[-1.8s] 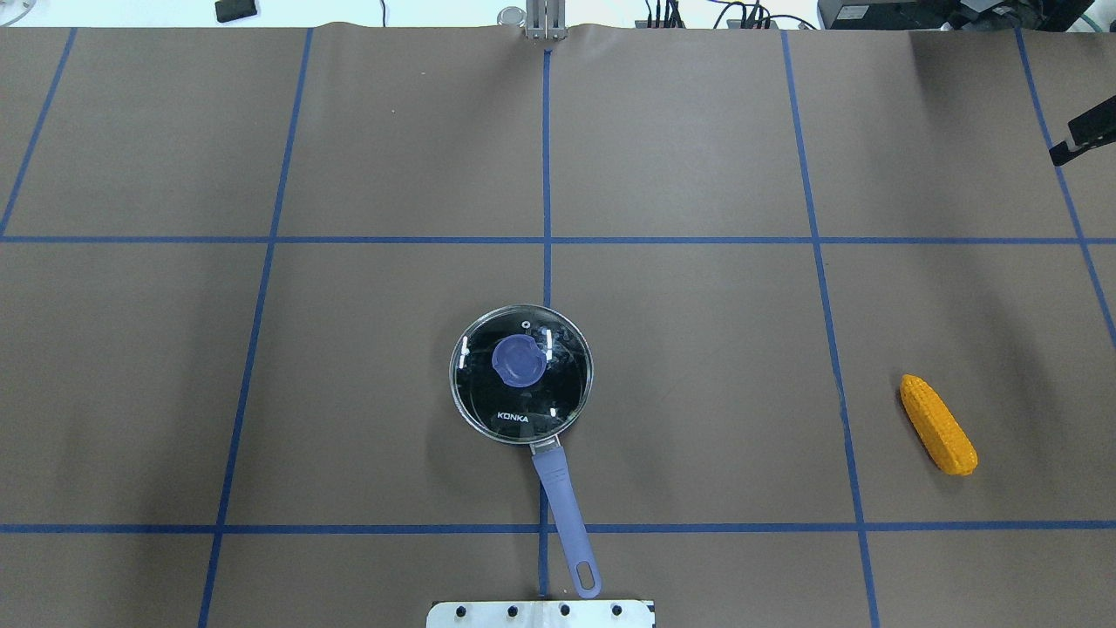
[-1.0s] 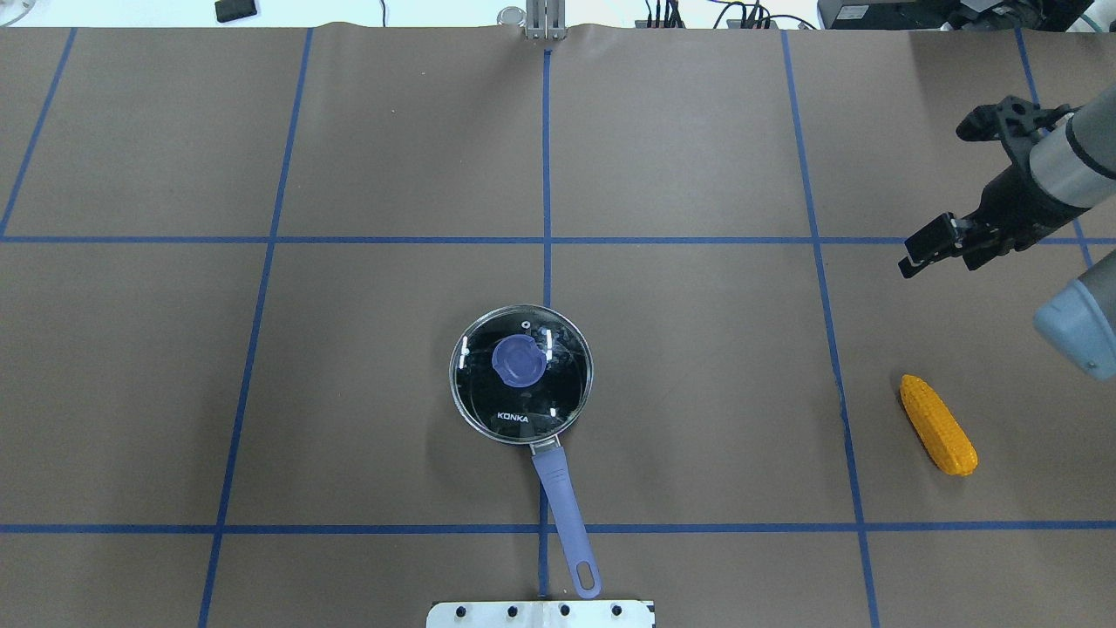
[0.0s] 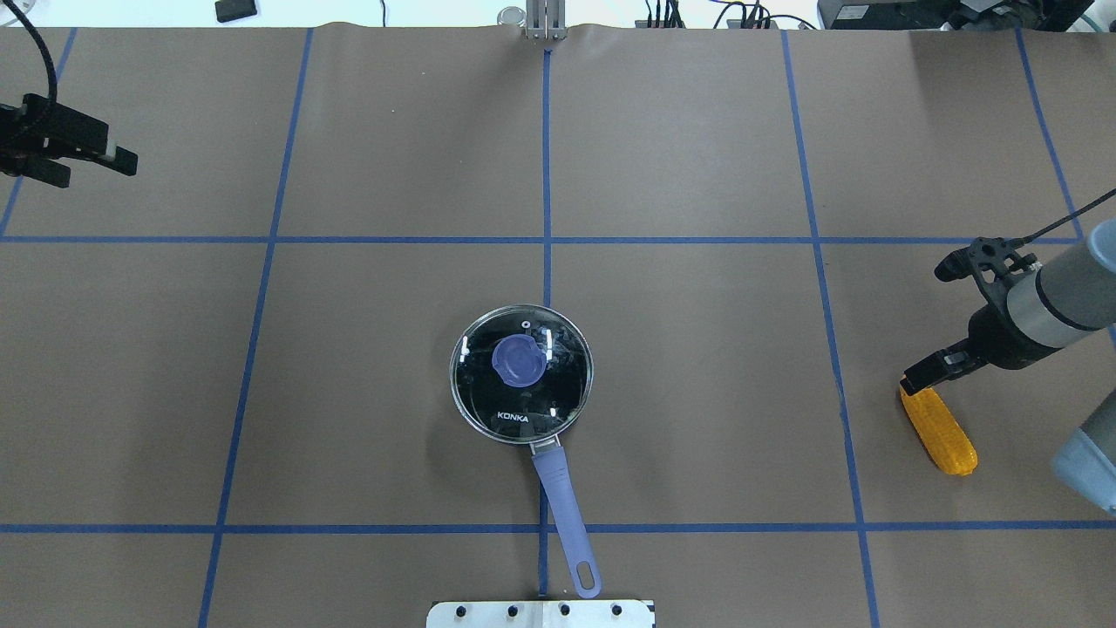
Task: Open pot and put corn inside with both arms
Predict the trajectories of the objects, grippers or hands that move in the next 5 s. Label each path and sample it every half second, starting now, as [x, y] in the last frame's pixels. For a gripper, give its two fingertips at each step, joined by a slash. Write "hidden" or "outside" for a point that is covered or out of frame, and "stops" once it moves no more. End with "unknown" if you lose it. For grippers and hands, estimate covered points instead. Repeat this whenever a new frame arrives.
yellow corn cob: [938, 424] [938, 424] [938, 424] [939, 422] [936, 407] [911, 324] [894, 265] [920, 222] [922, 209] [921, 202] [918, 198]
robot's left gripper: [67, 177]/[130, 167] [142, 177]/[208, 160] [205, 182]/[276, 163] [217, 187]/[288, 168] [261, 206]/[333, 188] [342, 250]/[419, 237] [410, 289]/[487, 280] [453, 317]/[528, 311] [478, 341]/[551, 336] [486, 351]/[554, 347] [492, 355]/[550, 352]
robot's right gripper: [905, 387]/[958, 367] [914, 417]/[965, 394] [914, 432]/[959, 409] [922, 430]/[941, 420] [916, 412]/[935, 404] [891, 330]/[912, 323] [875, 272]/[897, 265] [900, 228]/[922, 222] [901, 212]/[922, 206] stops

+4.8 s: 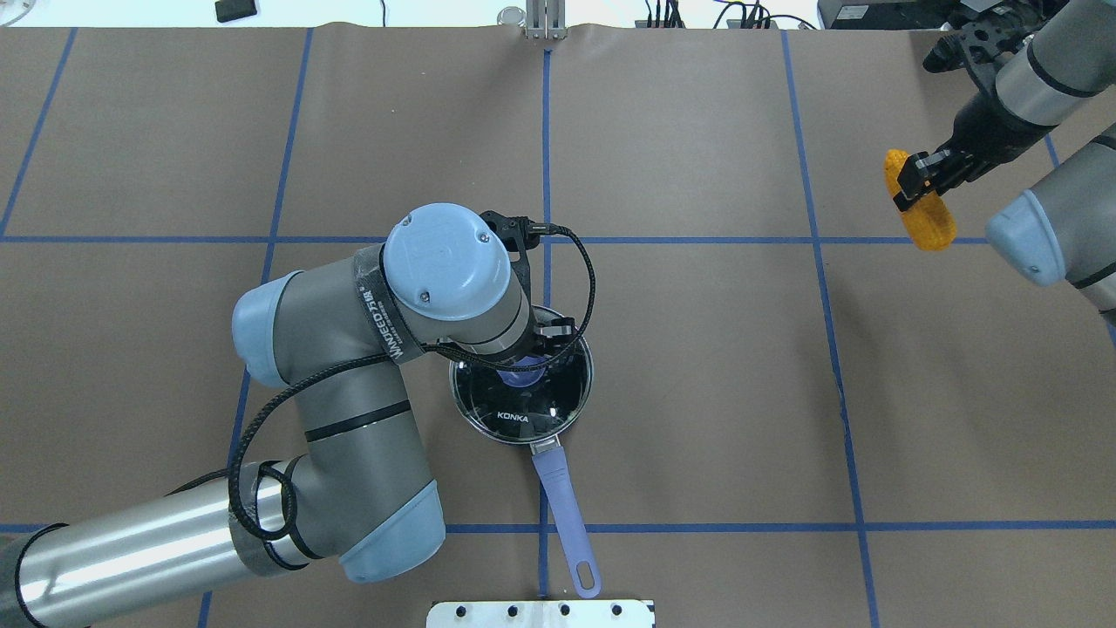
yellow corn cob: [919, 199] [917, 196] [869, 182] [790, 187] [680, 226] [580, 277] [522, 317] [524, 342] [525, 367] [526, 387] [525, 388]
glass lid with blue knob: [521, 373] [520, 375] [492, 370] [436, 359] [349, 344] [269, 334] [218, 325] [196, 316] [174, 307] [149, 304] [111, 322]
robot's left gripper: [489, 354]/[552, 351] [497, 357]/[546, 354] [484, 354]/[535, 354] [410, 337]/[462, 345] [325, 321]/[372, 332] [241, 306]/[286, 320] [189, 299]/[230, 316] [160, 284]/[200, 301] [144, 275]/[184, 291] [124, 275]/[163, 293] [67, 296]/[104, 317]
robot's right gripper: [899, 207]/[920, 201] [896, 203]/[918, 197] [866, 183]/[889, 178] [769, 186]/[794, 184] [662, 224]/[688, 224] [557, 275]/[584, 276] [494, 316]/[522, 317] [497, 344]/[525, 345] [509, 354]/[536, 354] [486, 347]/[553, 347] [549, 279]/[621, 282]

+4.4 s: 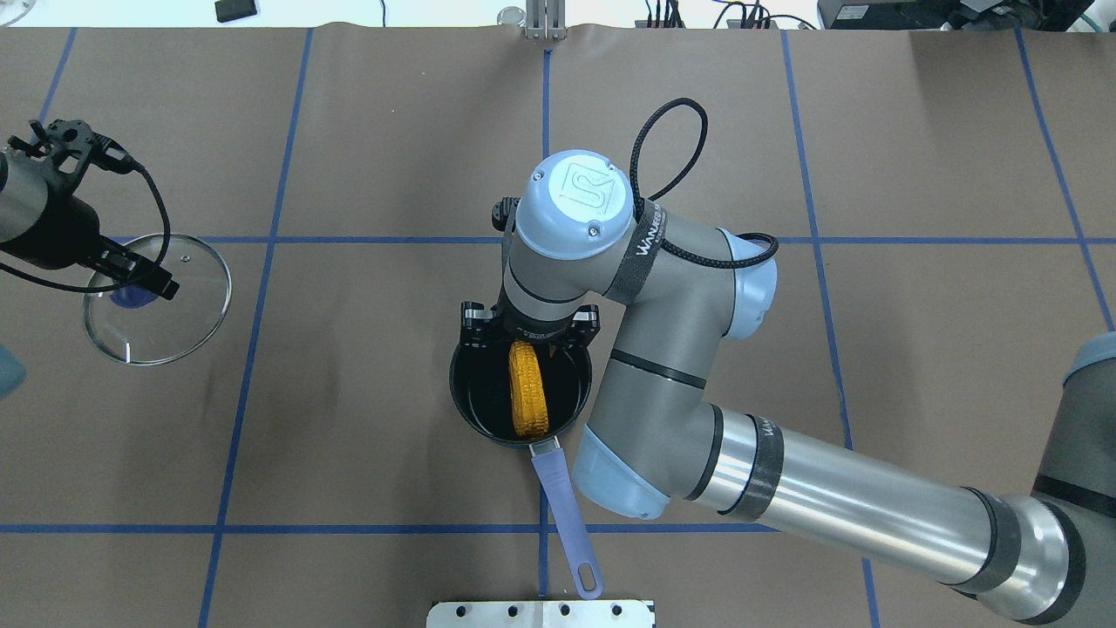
glass lid with blue knob: [157, 300] [119, 318] [82, 335] [72, 343] [72, 347] [72, 350] [74, 349] [78, 348] stops
robot's left gripper: [132, 274]/[172, 291] [77, 289]/[114, 310] [53, 312]/[86, 332] [47, 324]/[78, 344] [46, 326]/[77, 346] [50, 326]/[81, 346] [52, 326]/[83, 345] [54, 323]/[85, 343] [43, 311]/[87, 339] outside/[31, 303] outside
robot's right gripper: [492, 351]/[547, 352] [527, 296]/[600, 299] [627, 237]/[696, 237] [663, 225]/[731, 223] [665, 227]/[733, 224] [666, 227]/[733, 225] [666, 227]/[734, 225] [667, 228]/[734, 225] [670, 228]/[738, 226] [732, 212]/[797, 206] [876, 192]/[938, 183]

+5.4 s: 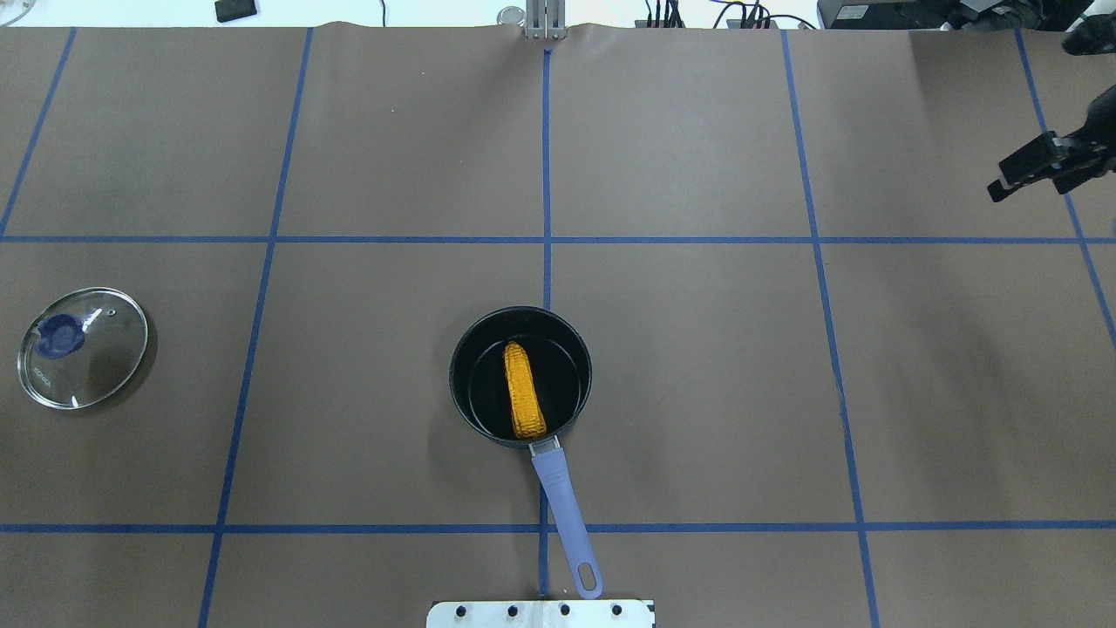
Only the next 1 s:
robot's right gripper: [988, 197]/[1049, 189] outside outside

